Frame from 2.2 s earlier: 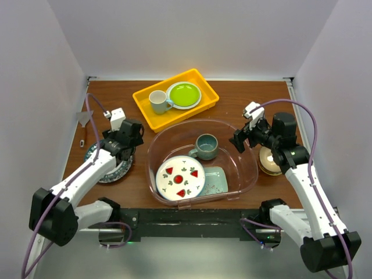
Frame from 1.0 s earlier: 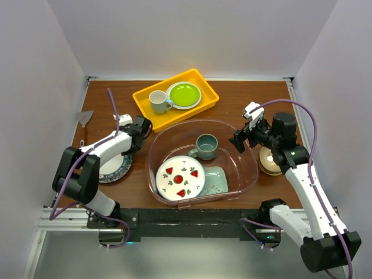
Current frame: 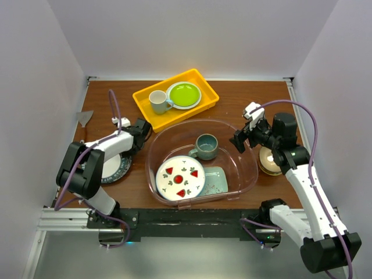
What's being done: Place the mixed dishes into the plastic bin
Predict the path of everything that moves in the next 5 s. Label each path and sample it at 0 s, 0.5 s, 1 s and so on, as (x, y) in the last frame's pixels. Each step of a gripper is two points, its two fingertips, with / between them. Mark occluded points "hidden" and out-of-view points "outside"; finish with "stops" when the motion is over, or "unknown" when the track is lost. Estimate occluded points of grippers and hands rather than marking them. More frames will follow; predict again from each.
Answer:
white plate with green lettered rim: (108, 162) (107, 156) (106, 147) (112, 128) (135, 114) (155, 113) (170, 119) (184, 124) (190, 127) (192, 128) (197, 130)
robot's left gripper: (121, 155)/(124, 153) (119, 145)/(121, 144) (117, 137)/(117, 137) (120, 121)/(121, 121) (142, 118)/(143, 118) (154, 121)/(154, 122) (169, 128)/(170, 129) (187, 139)/(187, 139) (193, 144)/(194, 144) (196, 146)/(197, 146) (202, 148)/(202, 148)
robot's right gripper: (230, 139)/(245, 124) (230, 139)/(245, 124) (230, 139)/(245, 124) (230, 139)/(245, 124) (230, 139)/(245, 124) (230, 139)/(245, 124) (230, 133)/(244, 116) (231, 128)/(246, 110) (231, 128)/(246, 111) (229, 128)/(243, 113) (221, 121)/(234, 115)

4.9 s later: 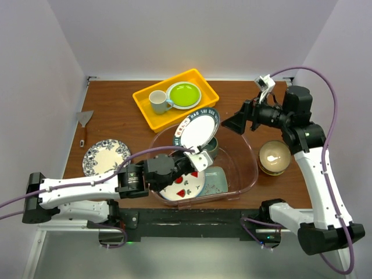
white plate with green lettered rim: (196, 130) (204, 132) (202, 130) (205, 134) (203, 145) (201, 150) (198, 155) (193, 162) (186, 173) (181, 174) (179, 176)
robot's left gripper: (201, 147)/(201, 148) (210, 149)/(210, 149) (214, 150)/(214, 151) (194, 136)/(208, 157) (165, 132)/(183, 152) (141, 132)/(163, 146) (131, 127)/(154, 136) (129, 128)/(152, 137) stops
robot's right gripper: (222, 122)/(234, 114) (220, 116)/(231, 117) (223, 121)/(223, 121) (224, 120)/(224, 120) (221, 129)/(221, 129) (218, 135)/(218, 135) (212, 138)/(212, 138) (206, 144)/(206, 143) (196, 156)/(196, 156) (192, 158)/(194, 156) (189, 164)/(194, 157)

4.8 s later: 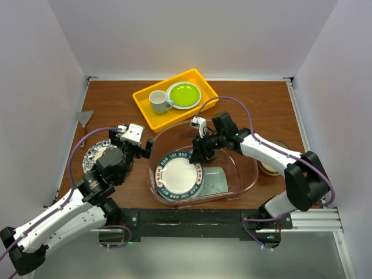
robot's left gripper: (127, 128)/(150, 136) (126, 128)/(150, 136) (127, 128)/(150, 137) (128, 129)/(151, 137) (129, 129)/(152, 137) (129, 129)/(152, 138) (128, 131)/(150, 137) (119, 134)/(140, 132) (124, 147)/(137, 143) (124, 151)/(133, 149) (124, 152)/(131, 150)
robot's right gripper: (189, 162)/(193, 157) (195, 165)/(202, 150) (216, 146)/(225, 129) (228, 143)/(240, 128) stops

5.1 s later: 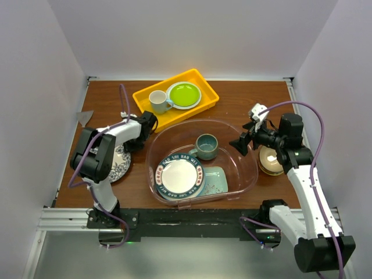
blue floral plate: (107, 162) (106, 162) (102, 161) (108, 153) (116, 142) (128, 128) (141, 115) (165, 121) (173, 123) (179, 126) (190, 131)
robot's left gripper: (124, 152)/(130, 150) (124, 153)/(127, 152) (120, 151)/(120, 151) (122, 139)/(123, 139) (122, 129)/(123, 129) (129, 119)/(129, 119) (144, 120)/(144, 120) (164, 132)/(164, 132) (170, 139)/(170, 140) (177, 144)/(177, 145) (188, 150)/(188, 151)
robot's right gripper: (230, 142)/(242, 126) (230, 142)/(243, 126) (230, 142)/(243, 126) (230, 142)/(243, 126) (230, 142)/(244, 126) (230, 142)/(244, 126) (231, 141)/(244, 126) (231, 141)/(244, 126) (231, 136)/(244, 120) (230, 133)/(241, 116) (230, 134)/(240, 117)

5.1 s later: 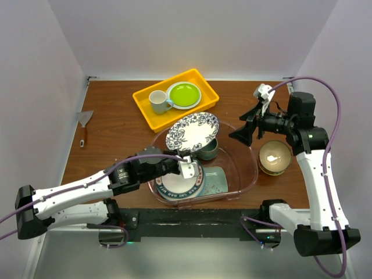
blue floral plate: (192, 133) (197, 134) (200, 136) (206, 139) (206, 137) (205, 135) (204, 138) (201, 145) (199, 154) (197, 156) (190, 165)
robot's left gripper: (190, 152)/(190, 152) (195, 154)/(195, 154) (198, 156)/(198, 156) (204, 159)/(204, 160) (205, 159)/(205, 159) (206, 157)/(206, 157) (208, 157)/(208, 159) (207, 144)/(213, 168) (183, 129)/(195, 152) (177, 130)/(191, 151) (149, 116)/(169, 128)
robot's right gripper: (229, 134)/(240, 118) (227, 130)/(237, 119) (224, 129)/(234, 123) (222, 127)/(230, 127) (227, 125)/(227, 125) (222, 125)/(227, 125) (224, 123)/(225, 123) (217, 130)/(217, 130) (212, 133)/(212, 133) (210, 135)/(210, 135) (200, 147)/(200, 147)

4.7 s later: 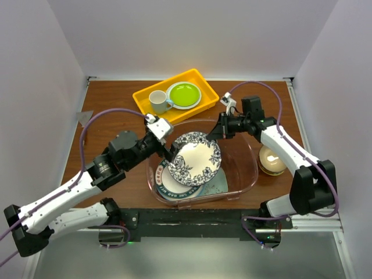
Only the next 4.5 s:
blue floral plate: (194, 159) (187, 168) (182, 173) stops
robot's left gripper: (169, 124)/(185, 142) (145, 120)/(164, 131) (131, 128)/(152, 138) stops
robot's right gripper: (207, 138)/(207, 138) (196, 150)/(196, 149) (195, 156)/(202, 148) (214, 146)/(224, 130) (232, 143)/(245, 128) (235, 142)/(249, 128) (235, 142)/(250, 127) (236, 141)/(251, 127) (238, 143)/(253, 129) (244, 142)/(260, 127)

